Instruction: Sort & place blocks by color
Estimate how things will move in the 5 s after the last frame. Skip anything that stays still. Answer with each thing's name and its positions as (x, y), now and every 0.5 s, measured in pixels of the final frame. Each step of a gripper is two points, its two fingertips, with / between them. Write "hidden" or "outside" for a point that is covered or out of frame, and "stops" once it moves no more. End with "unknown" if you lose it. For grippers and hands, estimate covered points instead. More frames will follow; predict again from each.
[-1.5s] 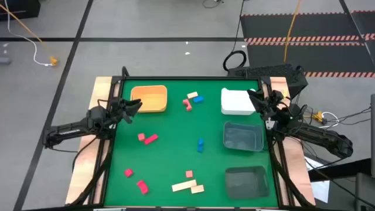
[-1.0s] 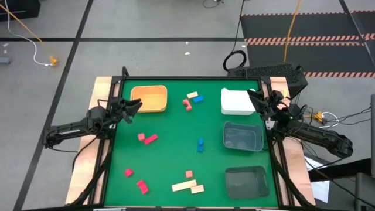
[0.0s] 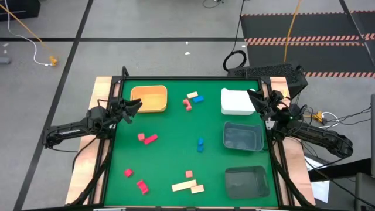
robot's left gripper: (141, 100)/(143, 104) (141, 100)/(142, 103) (141, 100)/(143, 103) (141, 100)/(142, 103) (140, 99)/(142, 102) (138, 96)/(138, 99) (140, 98)/(140, 103) (157, 108)/(158, 113) (160, 125)/(163, 129) (147, 136)/(153, 137) (135, 136)/(144, 136)

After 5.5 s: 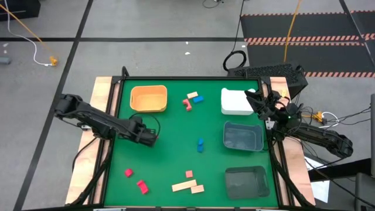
robot's left gripper: (135, 134)/(145, 134) (137, 137)/(145, 136) (137, 136)/(142, 136) (150, 127)/(155, 127) (150, 98)/(156, 98) (143, 95)/(149, 95) (159, 97)/(162, 97) (179, 105)/(181, 108) (185, 110)/(187, 114) (188, 107)/(189, 110) (172, 87)/(173, 91)
robot's right gripper: (246, 98)/(244, 93) (246, 98)/(244, 93) (246, 98)/(244, 93) (246, 98)/(244, 93) (246, 98)/(244, 93) (246, 98)/(244, 93) (247, 96)/(245, 91) (253, 87)/(249, 86) (255, 84)/(250, 85) (252, 78)/(249, 75) (222, 78)/(224, 74)

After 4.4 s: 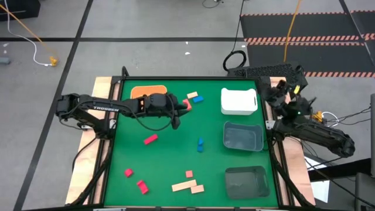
robot's left gripper: (188, 108)/(189, 111) (176, 91)/(178, 94) (159, 77)/(161, 81) (157, 72)/(160, 76) (154, 66)/(157, 70) (150, 60)/(153, 63) (151, 62)/(154, 65) stops
robot's right gripper: (258, 79)/(253, 77) (225, 77)/(227, 74) (210, 80)/(212, 74) (214, 70)/(216, 64) (206, 70)/(211, 64) (201, 89)/(205, 82) (197, 97)/(199, 90) (196, 102)/(197, 95) (194, 100)/(196, 93) (199, 97)/(200, 91) (196, 100)/(197, 95)

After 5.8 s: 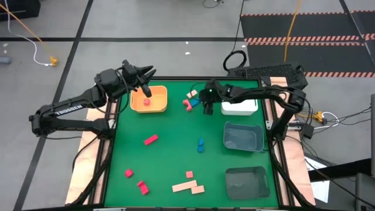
blue rectangular block: (195, 102) (195, 103) (199, 105) (202, 107) (205, 108) (206, 108) (206, 108) (207, 101) (209, 93) hidden hidden
robot's right gripper: (198, 101)/(199, 95) (190, 102)/(191, 96) (192, 105)/(193, 99) (198, 108)/(200, 103) (201, 104)/(202, 98) (202, 110)/(202, 103) (202, 111)/(202, 105) (202, 109)/(203, 106) (203, 95)/(205, 92) (226, 89)/(229, 87) (232, 101)/(237, 99)

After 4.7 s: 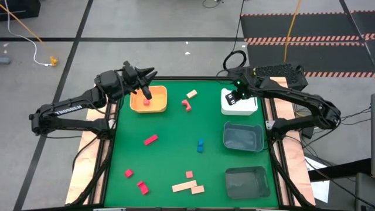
long red block: (151, 139) (151, 139) (151, 139) (151, 139) (151, 139) (151, 139) hidden hidden hidden hidden (164, 135)
robot's left gripper: (155, 68)/(157, 71) (155, 69)/(157, 72) (155, 69)/(158, 72) (156, 73)/(158, 76) (159, 85)/(161, 88) (152, 119)/(154, 121) (154, 138)/(156, 141) (148, 137)/(154, 144) (145, 137)/(150, 144) (146, 141)/(149, 145) (162, 138)/(164, 140)
robot's right gripper: (232, 94)/(235, 93) (232, 102)/(238, 101) (223, 92)/(228, 91) (211, 93)/(214, 91) (201, 111)/(202, 109) (199, 114)/(201, 111) (200, 119)/(201, 116) (201, 124)/(202, 120) stops

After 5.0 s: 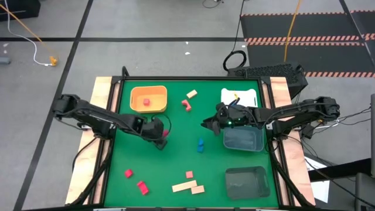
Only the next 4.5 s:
long red block: (164, 135) (171, 132) (179, 130) (179, 129) (180, 125) (181, 124) (181, 124) (188, 122) (201, 122) (213, 121)
robot's left gripper: (162, 138)/(164, 140) (176, 134)/(178, 136) (178, 134)/(180, 136) (178, 133)/(179, 135) (179, 128)/(180, 131) (179, 127)/(181, 130) (181, 124)/(183, 126) (180, 122)/(182, 125) (179, 122)/(185, 130) (179, 122)/(185, 129)
robot's right gripper: (201, 124)/(203, 121) (197, 120)/(199, 120) (187, 122)/(190, 124) (181, 125)/(184, 127) (181, 123)/(184, 125) (181, 117)/(184, 118) (182, 117)/(183, 118) (183, 117)/(183, 117) (187, 117)/(188, 117) (208, 110)/(208, 109)

